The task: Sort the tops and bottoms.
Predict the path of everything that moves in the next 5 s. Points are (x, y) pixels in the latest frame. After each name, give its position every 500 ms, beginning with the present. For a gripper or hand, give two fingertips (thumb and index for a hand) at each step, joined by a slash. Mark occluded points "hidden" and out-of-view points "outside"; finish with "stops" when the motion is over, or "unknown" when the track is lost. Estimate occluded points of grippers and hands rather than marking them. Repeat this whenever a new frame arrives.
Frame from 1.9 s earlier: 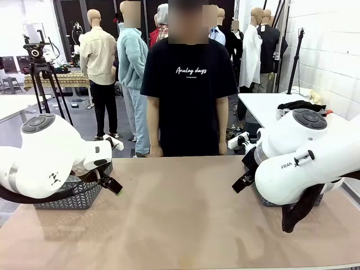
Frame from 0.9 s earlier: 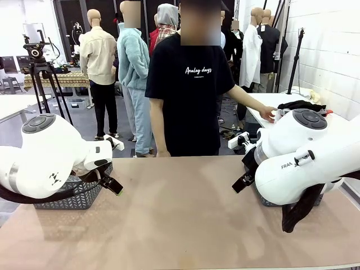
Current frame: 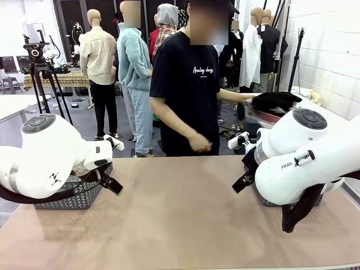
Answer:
translucent plastic basket: (272, 113) (229, 114) (187, 126) (169, 123) (177, 159) (179, 168) (179, 167) (179, 163) (172, 127) (184, 97) (228, 108)
orange top with yellow print: (271, 116) (225, 118) (183, 128) (163, 125) (173, 158) (176, 166) (175, 165) (175, 164) (176, 165) stops
black garment: (276, 102) (232, 103) (187, 114) (184, 120) (183, 166) (183, 178) stops
light grey garment: (270, 110) (229, 114) (189, 126) (175, 132) (178, 180) (179, 193) stops
hand on the left: (211, 144)/(209, 150) (205, 117)/(213, 131) (164, 109)/(163, 123) (153, 98)/(150, 111) (178, 123)/(181, 132) (185, 127)/(188, 137) (185, 124)/(188, 135) (178, 118)/(182, 127) (159, 86)/(160, 95) (163, 69)/(163, 81) (212, 98)/(218, 117)
hand on the right: (255, 96)/(251, 103) (244, 95)/(242, 104) (210, 89)/(210, 103) (191, 107)/(187, 117) (191, 143)/(189, 154) (188, 147)/(186, 158) (184, 143)/(180, 153) (185, 135)/(181, 145) (191, 136)/(190, 144) (209, 130)/(214, 138) (239, 107)/(250, 118)
robot's left gripper: (120, 193)/(102, 182) (120, 193)/(102, 182) (120, 193)/(102, 182) (123, 191)/(106, 179) (111, 165)/(92, 154) (91, 146)/(73, 138) (95, 157)/(77, 148) stops
robot's right gripper: (254, 178)/(236, 191) (254, 178)/(236, 191) (254, 178)/(236, 191) (251, 171)/(233, 184) (262, 144)/(241, 155) (277, 134)/(255, 141) (291, 126)/(270, 131) (294, 127)/(273, 133) stops

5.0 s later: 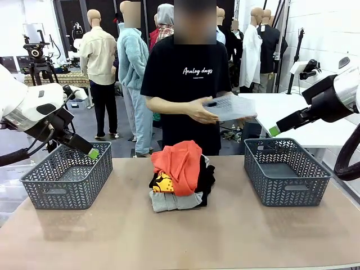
hand on the left: (212, 98)/(218, 117) (198, 116)/(201, 130) (178, 134)/(177, 144) (164, 148)/(160, 155) (166, 148)/(162, 155) (164, 148)/(161, 155) (165, 148)/(162, 155) (167, 147)/(163, 155) (167, 147)/(165, 155) (165, 147)/(164, 154) outside
hand on the right: (239, 107)/(250, 118) (237, 113)/(247, 123) (231, 122)/(235, 130) (227, 134)/(230, 140) outside outside outside outside outside outside outside

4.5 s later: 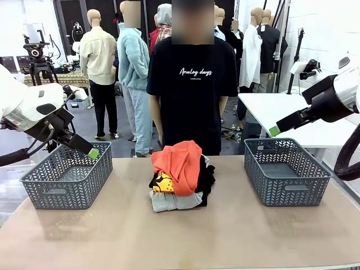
robot's left gripper: (95, 156)/(77, 148) (95, 156)/(77, 148) (105, 151)/(87, 143) (145, 147)/(126, 142) (155, 144)/(136, 139) (165, 143)/(145, 138) (181, 151)/(159, 148) (183, 155)/(161, 154) (182, 160)/(160, 161) (180, 163)/(166, 164) (174, 165)/(170, 165)

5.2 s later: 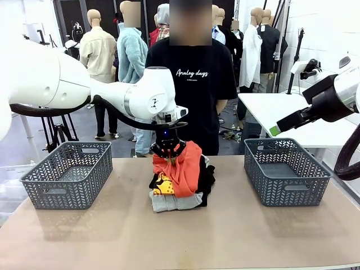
orange top with yellow print: (177, 169) (176, 164) (176, 159) (176, 153) (174, 138) (170, 116) (173, 115) (176, 114) stops
robot's left gripper: (173, 165)/(171, 165) (173, 164)/(172, 164) (172, 137)/(170, 137) (174, 124)/(173, 124) (173, 122)/(171, 122) (174, 78)/(173, 78) (182, 80)/(181, 80) stops

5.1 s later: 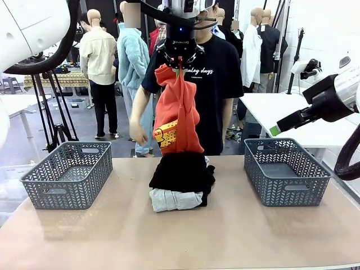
orange top with yellow print: (177, 114) (177, 114) (177, 114) (176, 109) (153, 100) (116, 88) (88, 80) (93, 86) (86, 84) (75, 79) (47, 88)
hand on the left: (147, 140)/(141, 145) (100, 123)/(92, 131) (94, 128)/(87, 140) (93, 126)/(85, 138) (93, 125)/(85, 136) (93, 124)/(85, 135) (94, 122)/(86, 133) (97, 120)/(89, 131) (100, 115)/(92, 126) (103, 110)/(96, 120) (145, 129)/(141, 135)
hand on the right: (220, 147)/(222, 153) (226, 154)/(228, 160) stops
robot's left gripper: (182, 79)/(180, 79) (182, 79)/(180, 79) (182, 79)/(180, 79) (182, 79)/(180, 79) (152, 36)/(150, 36) outside (96, 1)/(93, 1) outside outside outside (36, 7)/(34, 7)

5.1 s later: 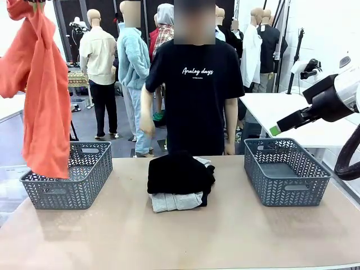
orange top with yellow print: (42, 90) (72, 93) (70, 114) (67, 135) (67, 142) (67, 157) (67, 162) (66, 165) (66, 169) stops
hand on the left: (154, 133)/(150, 138) (166, 151)/(164, 156) (167, 151)/(165, 157) (168, 152)/(166, 157) (169, 151)/(167, 157) outside outside outside outside outside outside
robot's left gripper: (40, 13)/(38, 13) (43, 27)/(41, 27) (56, 65)/(55, 65) (54, 81)/(52, 81) (58, 94)/(56, 94) (60, 129)/(58, 129) (68, 138)/(67, 138) (71, 143)/(66, 144) (73, 138)/(57, 140) (76, 126)/(57, 128) (76, 127)/(57, 128)

